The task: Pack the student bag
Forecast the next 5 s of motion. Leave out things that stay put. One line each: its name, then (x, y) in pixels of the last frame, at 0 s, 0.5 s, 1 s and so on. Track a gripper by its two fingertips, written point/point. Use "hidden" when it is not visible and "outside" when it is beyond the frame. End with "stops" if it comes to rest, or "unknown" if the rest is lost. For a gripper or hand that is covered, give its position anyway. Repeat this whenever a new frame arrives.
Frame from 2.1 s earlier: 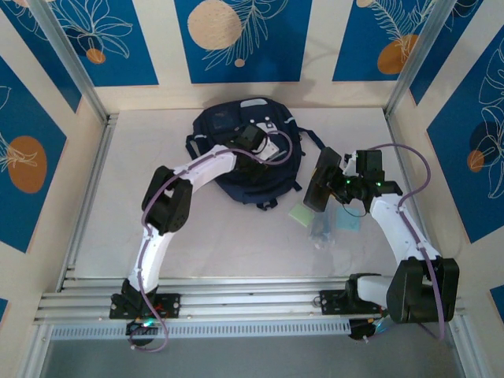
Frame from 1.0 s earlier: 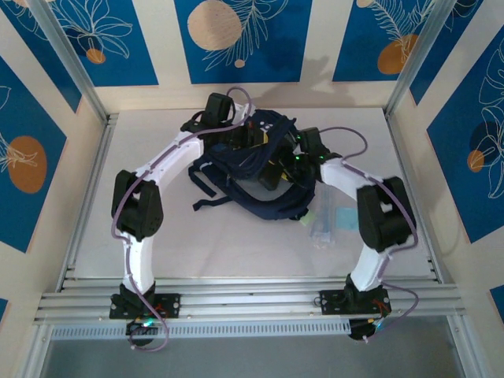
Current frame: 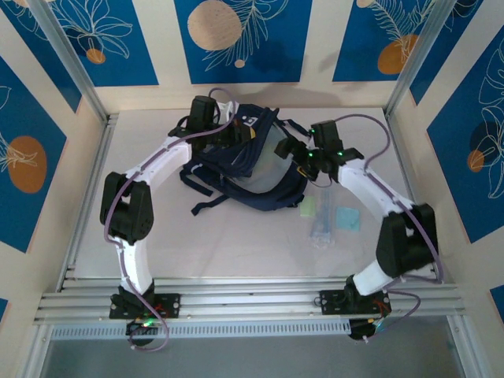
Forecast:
navy backpack: (245, 158) (245, 158) (245, 158) (245, 158) (245, 158) (245, 158) (244, 158) (230, 156) stops
clear plastic pouch: (323, 217) (323, 217) (323, 217) (321, 216) (321, 205) (306, 161) (265, 146) hidden hidden hidden hidden
robot's right gripper: (278, 153)/(298, 168) (310, 210)/(335, 223) (312, 223)/(335, 232) (317, 224)/(328, 228) (319, 216)/(320, 216) (304, 175)/(305, 176) (253, 153)/(253, 154) (224, 153)/(224, 154) (222, 159)/(223, 160) (235, 158)/(243, 167) (275, 169)/(288, 178)

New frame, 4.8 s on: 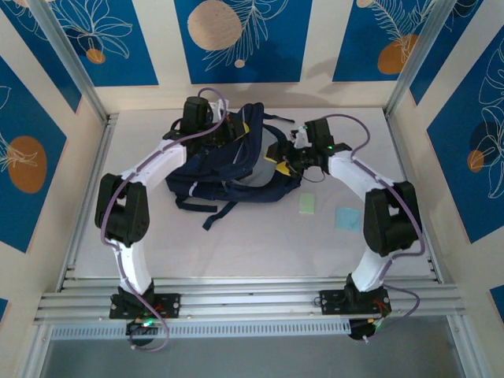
navy backpack: (232, 158) (230, 161) (233, 159) (234, 157) (232, 154) (233, 151) (235, 149) (235, 151) (235, 152) (237, 153) (238, 157)
robot's left gripper: (249, 130)/(249, 130) (242, 146)/(251, 141) (200, 176)/(211, 166) (194, 180)/(205, 168) (196, 186)/(206, 175) (204, 172)/(209, 166) (207, 166)/(207, 166) stops
robot's right gripper: (264, 158)/(275, 167) (265, 183)/(280, 188) (235, 202)/(249, 201) (226, 194)/(237, 193) (225, 186)/(225, 186) (224, 183)/(224, 183) (248, 196)/(249, 196) (224, 186)/(234, 186) (228, 192)/(228, 192) (253, 197)/(253, 197) (271, 197)/(271, 197)

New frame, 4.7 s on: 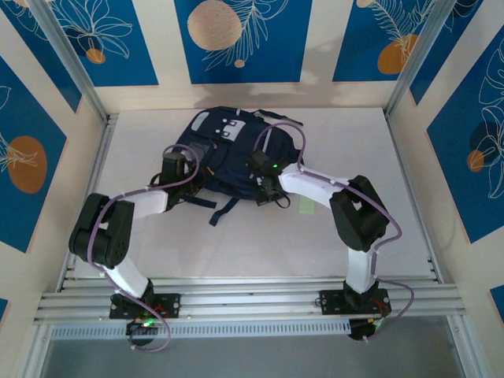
navy backpack: (237, 154) (238, 159) (239, 164) (240, 166) (240, 163) (240, 161) (236, 156) (229, 152) stops
green sticky note pad: (306, 204) (307, 211) (307, 217) stops
robot's left gripper: (210, 173)/(210, 173) (203, 159)/(205, 157) (191, 177)/(201, 166) (202, 189)/(209, 180) (208, 181)/(209, 181) (205, 177)/(205, 177) (182, 178)/(196, 165) (186, 202)/(197, 188) (190, 190)/(190, 190) (191, 185)/(191, 185) (187, 187)/(187, 187)
robot's right gripper: (268, 196)/(268, 196) (246, 205)/(246, 205) (215, 199)/(215, 199) (213, 198)/(213, 198) (239, 202)/(239, 202) (285, 192)/(286, 192) (243, 190)/(243, 190) (226, 191)/(227, 191) (245, 193)/(245, 193) (278, 166)/(278, 166) (273, 170)/(284, 166)

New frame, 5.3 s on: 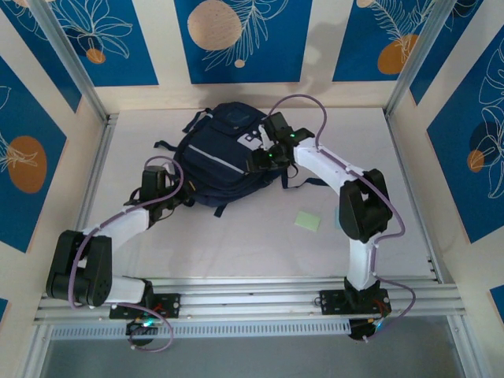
navy backpack: (229, 154) (231, 155) (232, 155) (231, 155) (230, 155) (229, 154) (231, 159) (233, 166) (236, 173) (232, 173) (227, 173)
robot's left gripper: (191, 187)/(192, 187) (197, 188)/(197, 188) (195, 190)/(199, 188) (198, 186)/(210, 185) (224, 192)/(237, 194) (230, 193)/(230, 193) (221, 189)/(221, 189) (237, 190)/(237, 190) (263, 191)/(263, 191) (263, 193)/(263, 193) (240, 206)/(240, 206)
robot's right gripper: (253, 166)/(270, 164) (233, 172)/(250, 172) (228, 188)/(245, 187) (243, 169)/(255, 173) (242, 172)/(243, 172) (243, 172)/(244, 172) (252, 169)/(252, 169) (262, 160)/(266, 161) (274, 163)/(287, 171) (271, 176)/(277, 181) (271, 178)/(271, 178)

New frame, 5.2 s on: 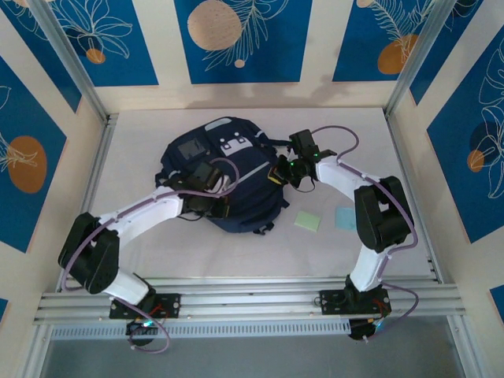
green sticky note pad: (307, 221) (307, 221) (307, 221) (308, 219) (308, 218) (309, 216) (308, 205) (308, 194) (277, 179) (255, 174) (248, 172)
robot's left gripper: (224, 211)/(224, 211) (192, 200)/(201, 202) (192, 180)/(219, 183) (203, 175)/(229, 176) (203, 179)/(228, 180) (212, 175)/(237, 182) (233, 183)/(250, 194) (244, 184)/(244, 184) (239, 164)/(240, 164) (242, 161)/(242, 161) (244, 162)/(244, 162)
robot's right gripper: (272, 176)/(272, 176) (266, 167)/(267, 168) (281, 179)/(305, 188) (295, 214)/(322, 223) (296, 217)/(318, 225) (300, 213)/(317, 219) (308, 195)/(324, 203) (308, 194)/(321, 202) (267, 171)/(280, 177) (245, 168)/(265, 177) (245, 170)/(255, 176)

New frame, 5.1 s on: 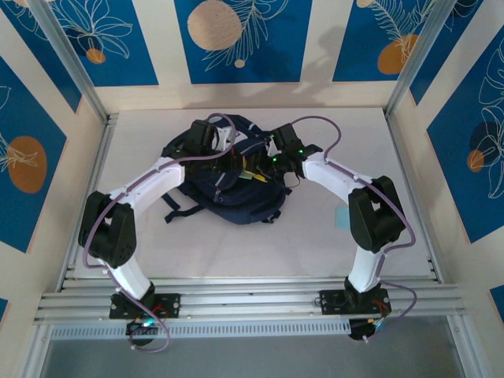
blue sticky note pad: (347, 219) (347, 219) (347, 219) (347, 219) (343, 218) (326, 213) (325, 212) (325, 209) (321, 209) (318, 205) (304, 187)
robot's right gripper: (246, 171)/(254, 175) (245, 170)/(253, 175) (311, 180)/(336, 191) (342, 196)/(365, 211) (332, 204)/(355, 219) (315, 206)/(340, 219) (309, 200)/(329, 219) (316, 190)/(337, 206) (311, 201)/(336, 212) (314, 207)/(333, 214) (294, 184)/(312, 191)

